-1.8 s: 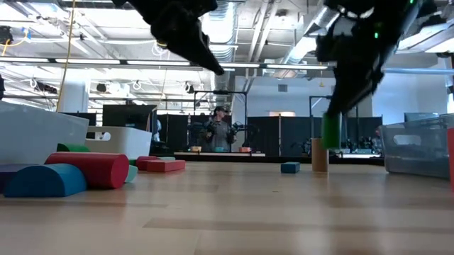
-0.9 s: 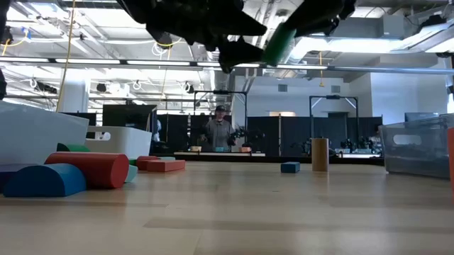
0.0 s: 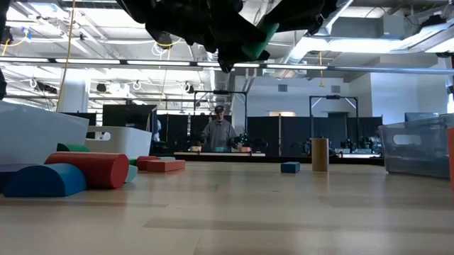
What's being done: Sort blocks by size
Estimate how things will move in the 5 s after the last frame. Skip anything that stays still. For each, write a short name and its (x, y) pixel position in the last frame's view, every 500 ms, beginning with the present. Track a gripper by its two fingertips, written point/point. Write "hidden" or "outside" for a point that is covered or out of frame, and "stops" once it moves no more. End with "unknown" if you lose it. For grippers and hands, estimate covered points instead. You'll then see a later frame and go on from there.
green cylinder block: (260, 40) (258, 42) (198, 61) (111, 76) (62, 94) hidden hidden hidden hidden hidden hidden
plain wooden cylinder block: (320, 155) (320, 155) (320, 155) (320, 155) (320, 155) (320, 155) (320, 155) (320, 155) (320, 155) (297, 127) (250, 41)
robot's left gripper: (267, 54)/(265, 40) (261, 57)/(259, 49) (195, 77)/(191, 73) (105, 89)/(99, 86) (53, 105)/(45, 101) (36, 128)/(23, 125) (46, 128)/(31, 123) (48, 128)/(33, 123) (64, 104)/(49, 96) (127, 76)/(116, 69) (188, 46)/(184, 37)
robot's right gripper: (267, 19)/(267, 28) (267, 18)/(267, 29) (291, 66)/(292, 71) (309, 114)/(313, 113) (312, 125)/(316, 123) (311, 127)/(315, 126) (313, 140)/(317, 138) (312, 151)/(315, 149) (312, 150)/(314, 149) (288, 117)/(290, 119) (247, 20)/(246, 30)

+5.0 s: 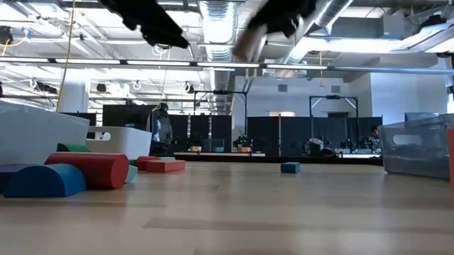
plain wooden cylinder block: (250, 41) (244, 24) (235, 30) (227, 31) (225, 30) (174, 60) (101, 79) (57, 90) hidden hidden hidden
robot's left gripper: (188, 46)/(184, 37) (224, 46)/(217, 26) (243, 38)/(233, 12) (239, 48)/(231, 27) (236, 45)/(232, 35) (175, 79)/(169, 73) (92, 82)/(83, 77) (43, 123)/(34, 122) (39, 139)/(29, 140) (45, 139)/(28, 139) (44, 139)/(26, 139)
robot's right gripper: (247, 20)/(246, 30) outside/(241, 8) (236, 19)/(234, 29) (227, 14)/(227, 24) (226, 13)/(226, 24) (247, 32)/(243, 44) (315, 54)/(295, 65) (387, 83)/(355, 90) outside/(411, 83) outside/(426, 112) outside/(433, 130)

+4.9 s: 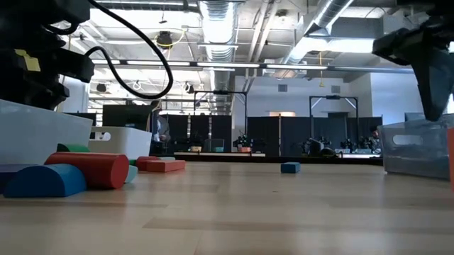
yellow cylinder block: hidden hidden (449, 159) (384, 126) (262, 56) (208, 26) (202, 30) (202, 31) (190, 46) (142, 69) (81, 82)
robot's left gripper: (44, 139)/(26, 139) (45, 131)/(25, 129) (53, 114)/(33, 109) (90, 96)/(71, 89) (165, 38)/(151, 22) (188, 41)/(174, 17) (208, 59)/(198, 35) (214, 53)/(207, 37) (205, 62)/(199, 53) (141, 91)/(134, 85) (70, 96)/(64, 93)
robot's right gripper: outside/(430, 122) outside/(427, 137) outside/(440, 138) (411, 118)/(381, 118) (254, 20)/(244, 22) (219, 14)/(215, 13) (215, 16)/(212, 14) (215, 17)/(212, 15) (218, 26)/(215, 25) (252, 69)/(245, 65) (322, 96)/(306, 91)

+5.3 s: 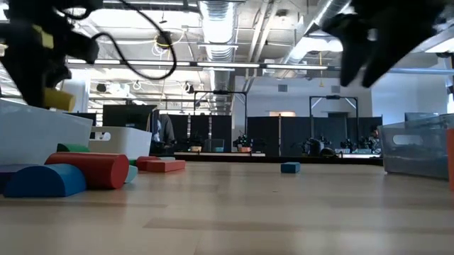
robot's left gripper: (44, 115)/(39, 113) (32, 130)/(26, 130) (41, 130)/(36, 130) (48, 129)/(37, 130) (85, 106)/(77, 106) (95, 101)/(87, 100) (99, 99)/(91, 98) (101, 99)/(93, 97) (101, 99)/(93, 97) (113, 83)/(104, 80) (140, 46)/(124, 38)
robot's right gripper: (368, 87)/(345, 85) (441, 85)/(404, 88) outside/(435, 85) outside outside outside outside outside outside outside outside

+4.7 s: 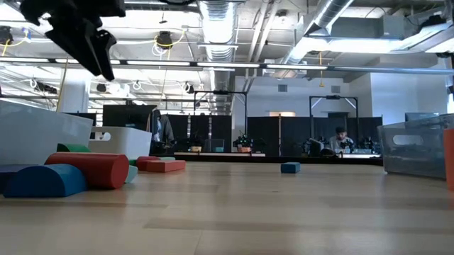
green cylinder block: hidden hidden hidden (243, 31) (229, 27) (222, 22) (182, 34) (88, 55) (22, 76) (4, 101) hidden
robot's left gripper: (113, 78)/(102, 75) (161, 19)/(142, 11) (224, 4)/(205, 8) (241, 2)/(219, 12) (233, 12)/(207, 19) (228, 13)/(215, 17) (203, 25)/(189, 28) (93, 45)/(76, 40) (35, 78)/(19, 75) (17, 114)/outside (32, 123)/(9, 128)
robot's right gripper: outside outside (299, 9)/(298, 35) (250, 38)/(251, 61) (231, 22)/(233, 48) (228, 17)/(229, 43) (238, 22)/(238, 57) (357, 90)/(331, 107) (393, 112)/(363, 119) (413, 121)/(382, 119) outside/(417, 118)

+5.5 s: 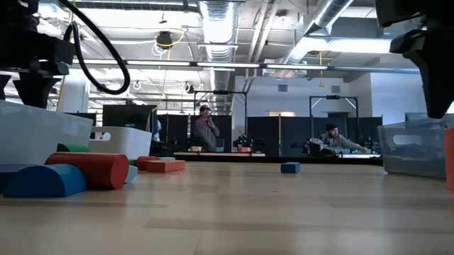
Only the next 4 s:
orange cylinder block: (450, 159) (451, 159) (452, 159) (453, 158) (375, 110) (283, 53) (218, 17) (186, 11) (170, 4)
robot's left gripper: (40, 122)/(8, 129) (42, 122)/(10, 129) (45, 122)/(11, 129) (53, 109)/(18, 111) (111, 68)/(84, 65) (176, 14)/outside (193, 39)/outside (195, 44)/outside (195, 35)/outside
robot's right gripper: outside/(430, 116) outside/(442, 132) outside/(445, 154) outside/(450, 155) (404, 128)/(390, 130) (273, 23)/(268, 37) (212, 9)/(211, 19) outside/(188, 8) outside

